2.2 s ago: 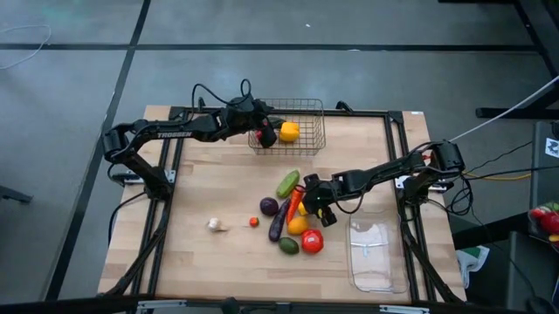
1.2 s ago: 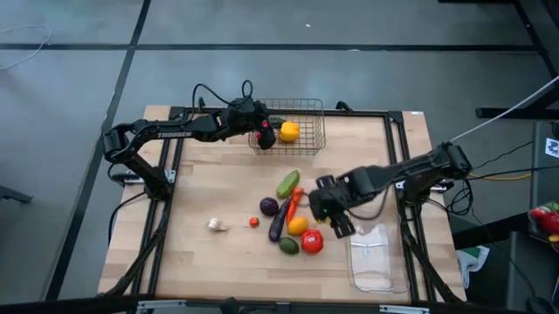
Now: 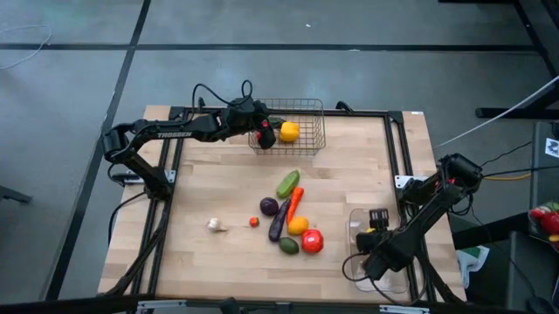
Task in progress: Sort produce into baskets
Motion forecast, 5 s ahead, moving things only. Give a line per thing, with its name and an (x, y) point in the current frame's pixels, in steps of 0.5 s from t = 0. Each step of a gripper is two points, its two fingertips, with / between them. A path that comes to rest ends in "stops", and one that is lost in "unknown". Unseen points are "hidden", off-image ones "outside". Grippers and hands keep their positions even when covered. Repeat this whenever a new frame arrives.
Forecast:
purple eggplant: (279, 222) (279, 222) (279, 222) (279, 222) (279, 222) (279, 222) (280, 222) (280, 221) (279, 220) (279, 219) (283, 197)
robot's left gripper: (273, 112)/(279, 122) (274, 111)/(280, 122) (282, 125)/(287, 137) (290, 152)/(293, 165) (277, 197)/(280, 209) (268, 218)/(275, 226) (271, 220)/(279, 226) (274, 223)/(282, 228) (273, 225)/(281, 229) (275, 225)/(281, 229) (281, 206)/(286, 209)
robot's right gripper: (376, 241)/(374, 228) (376, 248)/(373, 234) (378, 256)/(374, 241) (377, 256)/(373, 241) (378, 260)/(372, 237) stops

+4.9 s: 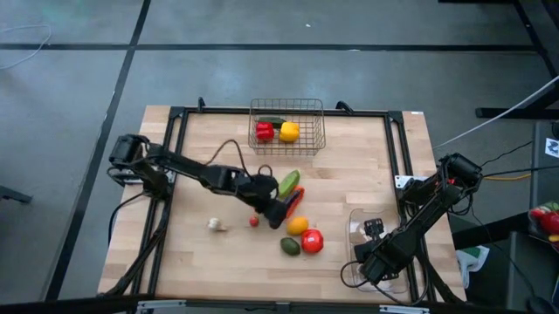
purple eggplant: (283, 208) (285, 156) (272, 111) (269, 110) (270, 112) (271, 112) (278, 119) stops
robot's left gripper: (280, 212)/(285, 216) (283, 162)/(287, 166) (270, 113)/(274, 121) (268, 114)/(270, 122) (265, 111)/(267, 120) (266, 109)/(269, 118) (266, 108)/(271, 120) (274, 106)/(280, 118) (282, 113)/(287, 126) (283, 121)/(288, 135) (270, 136)/(273, 151)
robot's right gripper: (377, 262)/(371, 238) (377, 262)/(371, 238) (377, 261)/(370, 237) (369, 255)/(363, 232) (369, 255)/(363, 232) (369, 255)/(363, 232) (369, 255)/(364, 232) (369, 256)/(364, 231) (342, 246)/(340, 219) (303, 227)/(309, 202) (293, 229)/(296, 204)

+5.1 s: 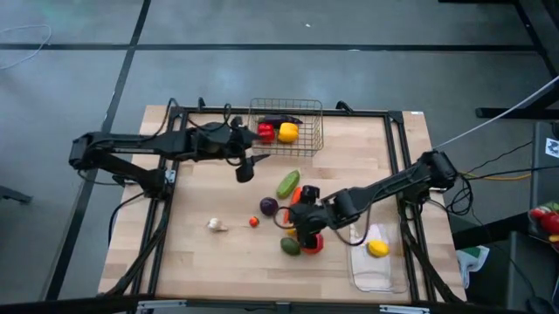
orange mango: (298, 226) hidden hidden hidden hidden hidden (347, 256) (376, 232) (376, 230) stops
robot's left gripper: (265, 139)/(268, 154) (247, 146)/(250, 160) (245, 155)/(248, 168) (245, 163)/(247, 177) (245, 165)/(247, 179) (252, 171)/(254, 184) (270, 183)/(270, 198) (273, 186)/(274, 201) stops
robot's right gripper: (293, 231)/(295, 206) (294, 233)/(295, 210) (297, 233)/(297, 215) (300, 232)/(300, 217) (304, 231)/(303, 215) (330, 244)/(327, 227) (346, 265)/(342, 247) (376, 240)/(377, 224) (377, 240)/(378, 223) stops

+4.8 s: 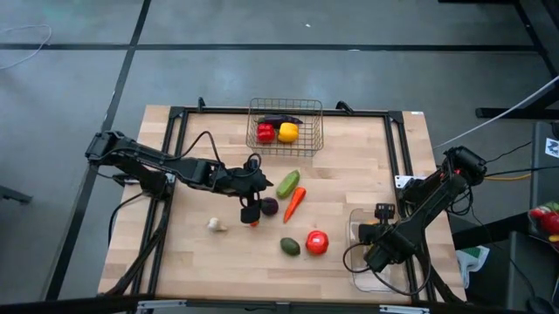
light green zucchini: (287, 184) (287, 184) (287, 184) (287, 184) (292, 185) (292, 185) (294, 174) (288, 150) (281, 127) (275, 120) (270, 113)
robot's left gripper: (273, 186)/(274, 201) (278, 188)/(280, 203) (293, 183)/(297, 196) (287, 178)/(293, 189) (284, 182)/(290, 193) (285, 183)/(289, 192) (286, 175)/(290, 185) (278, 136)/(284, 145) (272, 124)/(276, 134) (264, 114)/(269, 123) (264, 113)/(268, 122)

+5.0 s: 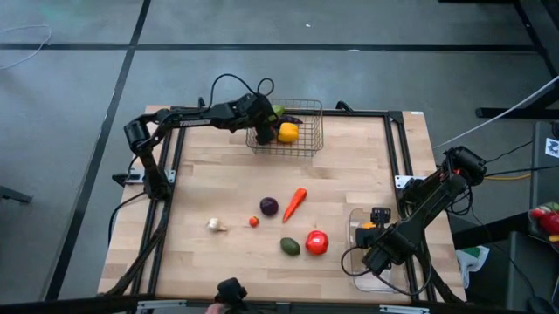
orange carrot: (295, 203) (295, 203) (295, 203) (295, 203) (295, 203) (295, 203) (295, 203) (295, 203) (296, 204) (300, 201) (290, 177)
robot's left gripper: (264, 113)/(268, 122) (262, 112)/(268, 125) (263, 111)/(270, 127) (266, 110)/(273, 128) (253, 137)/(260, 156) (246, 163)/(252, 181) (245, 177)/(251, 195) stops
robot's right gripper: (373, 249)/(373, 225) (372, 251)/(372, 226) (372, 254)/(372, 229) (360, 250)/(358, 224) (334, 231)/(329, 205) (314, 214)/(308, 190) (307, 204)/(301, 182) (304, 202)/(299, 185) (303, 200)/(300, 190) (310, 197)/(307, 187) (299, 175)/(296, 164)

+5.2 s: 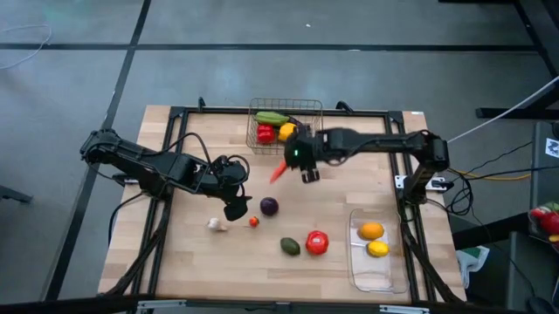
orange carrot: (285, 166) (285, 137) (287, 136) (286, 138) (286, 139) (287, 141) (288, 145) (288, 149) stops
robot's left gripper: (244, 179)/(251, 197) (244, 178)/(251, 196) (244, 178)/(251, 196) (244, 178)/(251, 196) (244, 178)/(251, 196) (244, 178)/(251, 196) (245, 178)/(251, 196) (245, 178)/(251, 196) (245, 178)/(251, 196) (230, 187)/(236, 205) (212, 199)/(216, 217)
robot's right gripper: (296, 158)/(294, 147) (298, 135)/(299, 124) (298, 138)/(299, 128) (296, 140)/(297, 130) (295, 139)/(297, 130) (296, 140)/(297, 130) (295, 144)/(298, 126) (294, 137)/(297, 119) (297, 133)/(300, 113) (291, 157)/(290, 136) (296, 189)/(291, 167)

